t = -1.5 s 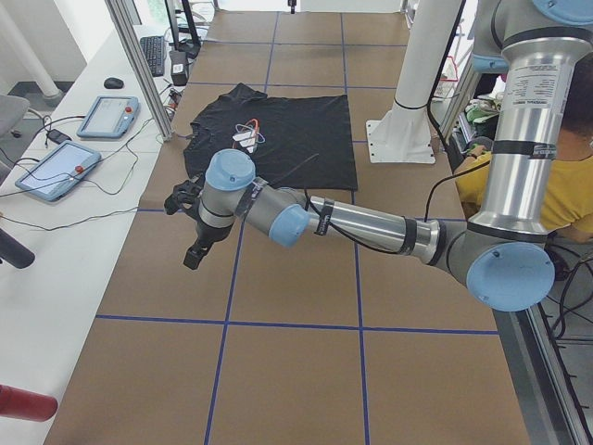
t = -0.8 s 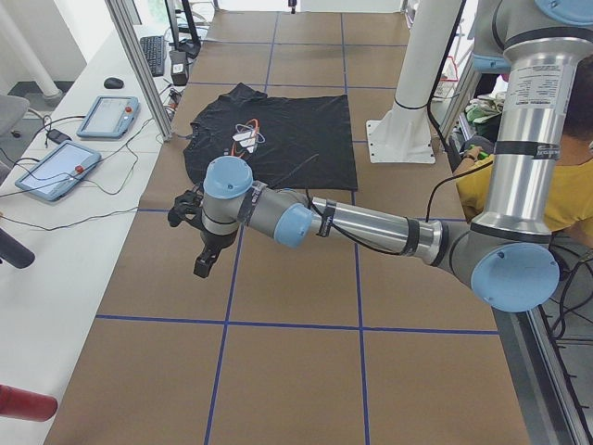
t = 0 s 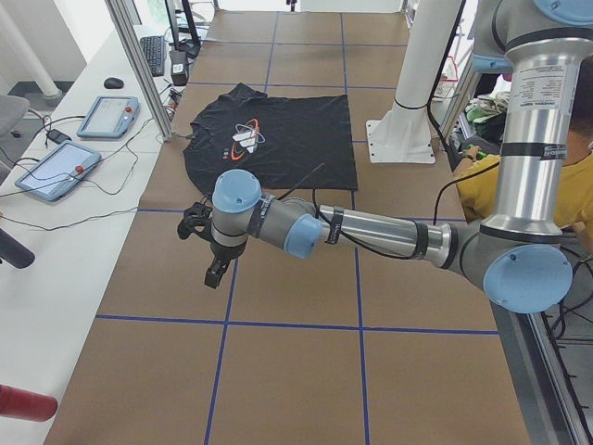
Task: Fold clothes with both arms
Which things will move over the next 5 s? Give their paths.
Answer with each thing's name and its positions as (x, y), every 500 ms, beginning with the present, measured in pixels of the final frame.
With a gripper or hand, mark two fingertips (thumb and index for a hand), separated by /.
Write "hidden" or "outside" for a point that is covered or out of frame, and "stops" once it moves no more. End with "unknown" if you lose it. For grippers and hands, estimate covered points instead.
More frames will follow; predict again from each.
robot's left gripper: (216, 282)/(232, 254) (220, 285)/(236, 256) (220, 281)/(236, 253) (222, 275)/(239, 246) (222, 271)/(239, 243) stops
robot's right gripper: (292, 13)/(288, 6) (293, 17)/(288, 12) (289, 20)/(284, 14) (284, 29)/(279, 24) (255, 57)/(254, 50) (238, 85)/(242, 78) (239, 90)/(242, 83) (239, 89)/(242, 84) (237, 87)/(240, 83) (237, 85)/(238, 84) (236, 90)/(236, 90)

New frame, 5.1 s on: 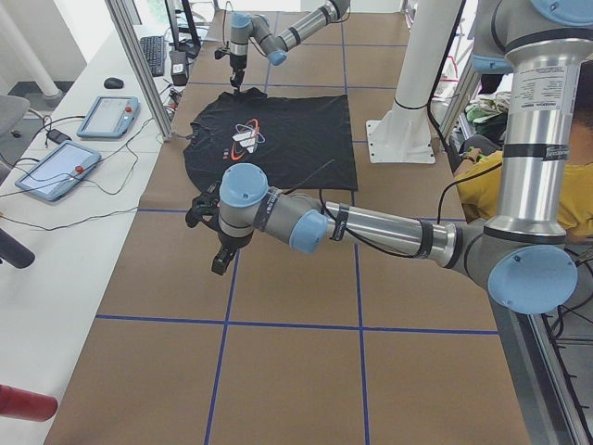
robot's left gripper: (222, 268)/(239, 240) (221, 262)/(238, 234) (220, 242)/(235, 214) (213, 215)/(225, 191) (210, 216)/(220, 195) (213, 217)/(222, 199) (216, 213)/(223, 199) (218, 212)/(224, 202) (220, 200)/(220, 200) (223, 161)/(223, 161) (228, 151)/(228, 150)
robot's right gripper: (237, 93)/(237, 93) (232, 106)/(232, 105) (229, 112)/(230, 111) (235, 110)/(241, 105) (264, 89)/(269, 85) stops

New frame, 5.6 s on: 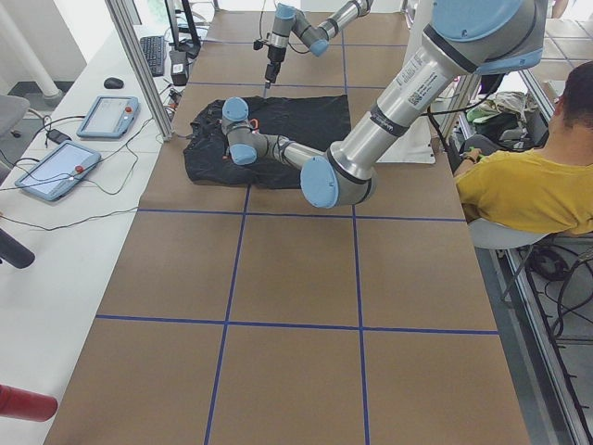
robot's left gripper: (228, 152)/(230, 145) (234, 149)/(238, 131) (243, 151)/(247, 131) (240, 151)/(245, 131) (238, 151)/(242, 131) (237, 152)/(242, 132) (238, 154)/(242, 134) (253, 161)/(255, 140) (307, 178)/(304, 158) (346, 189)/(340, 173) (354, 192)/(349, 180)
robot's right gripper: (267, 89)/(273, 84) (276, 92)/(283, 88) (311, 86)/(319, 81) (334, 93)/(343, 88) (339, 97)/(347, 91) (342, 98)/(349, 93) (346, 98)/(347, 97) (347, 95)/(347, 95) stops

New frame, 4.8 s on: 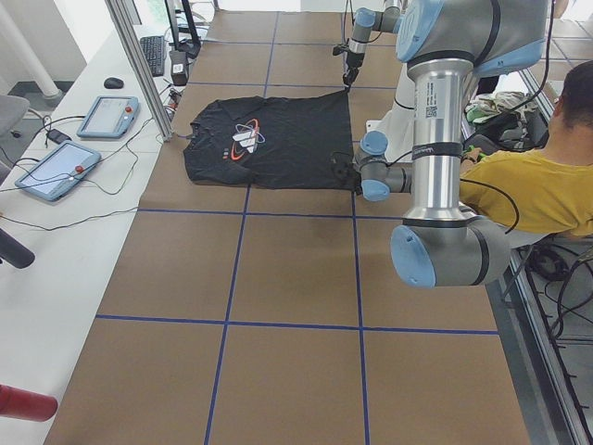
black printed T-shirt: (271, 142) (271, 142) (272, 141) (272, 141) (272, 140) (280, 136) (275, 136) (266, 138) (257, 140) (252, 140) (247, 139)
person's left hand: (481, 153)/(473, 148) (481, 153)/(473, 148) (480, 153)/(472, 148) (480, 152)/(472, 148) (479, 152)/(472, 147) outside outside outside (485, 154)/(479, 147) (490, 152)/(483, 146) (495, 150)/(487, 145)
robot's left gripper: (352, 192)/(347, 179) (355, 190)/(351, 182) (356, 190)/(353, 184) (356, 188)/(355, 186) (359, 179)/(359, 178) (366, 151)/(366, 150) (343, 139)/(343, 139) (308, 145)/(308, 145) (273, 154)/(273, 154) (244, 158)/(244, 157) (231, 155)/(231, 155)
robot's right gripper: (346, 93)/(346, 93) (346, 93)/(346, 93) (346, 93)/(346, 93) (346, 93)/(346, 93) (347, 89)/(347, 89) (354, 73)/(354, 73) (344, 69)/(344, 69) (309, 69)/(309, 68) (281, 66)/(281, 66) (263, 68)/(263, 68) (257, 69)/(257, 69)

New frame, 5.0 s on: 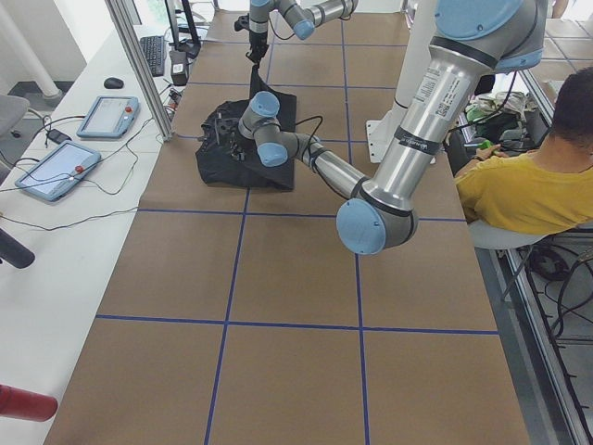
robot's left gripper: (232, 155)/(232, 155) (224, 165)/(224, 165) (220, 177)/(220, 177) (217, 180)/(217, 180) (216, 179)/(216, 178) (215, 181)/(214, 176) (211, 179)/(209, 172) stops
robot's right gripper: (257, 68)/(257, 68) (251, 75)/(251, 75) (248, 81)/(248, 81) (247, 83)/(247, 83) (246, 84)/(246, 84) (240, 87)/(247, 82) (244, 86)/(253, 81) (274, 89)/(284, 86) (286, 98)/(295, 96) (289, 102)/(299, 100) (290, 104)/(298, 102)

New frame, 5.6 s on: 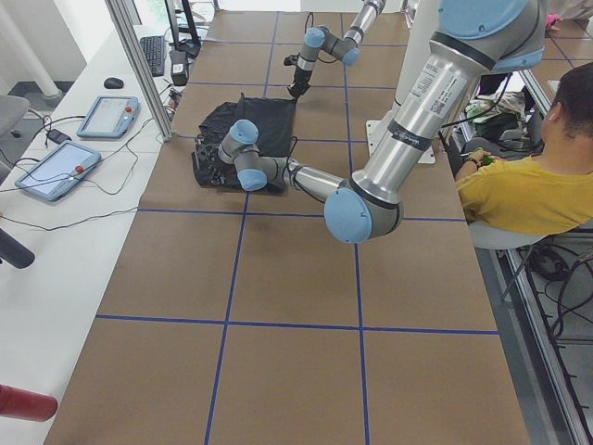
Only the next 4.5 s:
black printed T-shirt: (246, 143) (266, 137) (287, 131) (308, 125) (309, 125) (309, 125) (308, 125) stops
robot's left gripper: (211, 182)/(210, 174) (211, 176)/(210, 169) (222, 164)/(221, 156) (243, 166)/(241, 156) (282, 169)/(279, 156) (298, 179)/(296, 167) (301, 179)/(298, 169) (301, 168)/(300, 168) (290, 169)/(290, 168) (232, 161)/(232, 161)
robot's right gripper: (294, 103)/(294, 103) (306, 94)/(307, 94) (355, 91)/(355, 90) (370, 91)/(374, 88) (346, 85)/(358, 81) (341, 85)/(354, 81) (340, 85)/(353, 82) (339, 86)/(352, 83) (338, 86)/(351, 83) (333, 83)/(346, 81)

